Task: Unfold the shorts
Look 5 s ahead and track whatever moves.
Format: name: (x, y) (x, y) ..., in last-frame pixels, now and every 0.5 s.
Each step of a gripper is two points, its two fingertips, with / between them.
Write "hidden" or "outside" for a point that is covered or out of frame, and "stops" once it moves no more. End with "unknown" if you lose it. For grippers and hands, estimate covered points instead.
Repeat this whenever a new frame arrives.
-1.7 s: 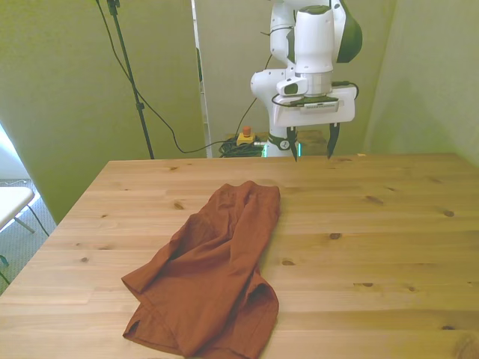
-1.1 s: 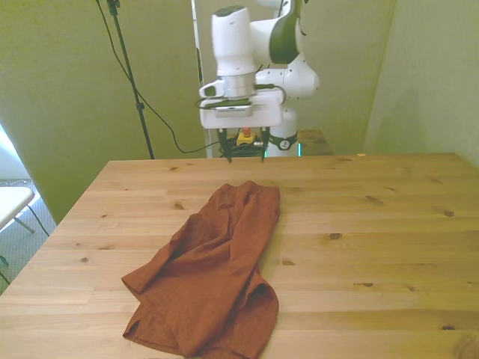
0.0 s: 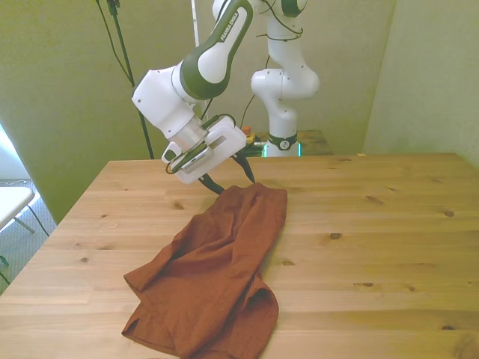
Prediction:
rust-brown shorts: (214, 275) (215, 275) (215, 275) (215, 274) (215, 272) (219, 267) (223, 265) (224, 267) (225, 270) stops
gripper: (228, 194)/(251, 180) (229, 194)/(252, 180) (230, 193)/(247, 182) (232, 188)/(238, 184) (231, 182)/(231, 182) (249, 163)/(249, 163) (274, 158)/(274, 158) (293, 169)/(293, 169) (312, 179)/(320, 170) (326, 196)/(348, 179) (301, 188)/(341, 176)

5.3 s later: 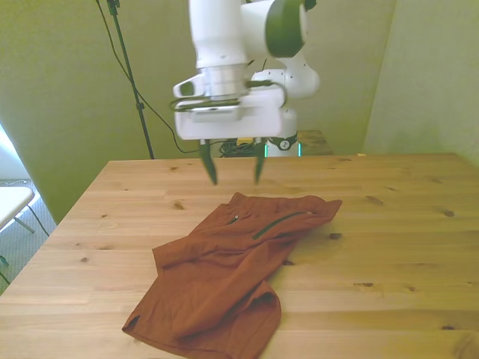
rust-brown shorts: (226, 271) (226, 271) (226, 271) (226, 271) (226, 271) (227, 271) (232, 269) (242, 273) (258, 278) (267, 281) (275, 283)
gripper: (219, 181)/(257, 182) (161, 216)/(183, 231) (162, 234)/(181, 252) (168, 243)/(182, 256) (170, 248)/(177, 254) (173, 250)/(175, 251) (222, 242)/(222, 242) (280, 253)/(280, 253) (362, 271)/(362, 271) (415, 269)/(415, 269) (425, 264)/(448, 259)

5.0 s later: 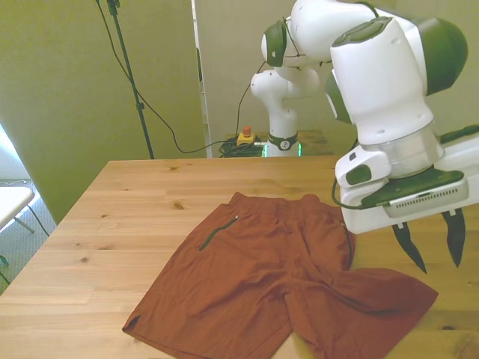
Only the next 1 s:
gripper: (425, 264)/(448, 259) (358, 224)/(400, 223) (330, 148)/(372, 146)

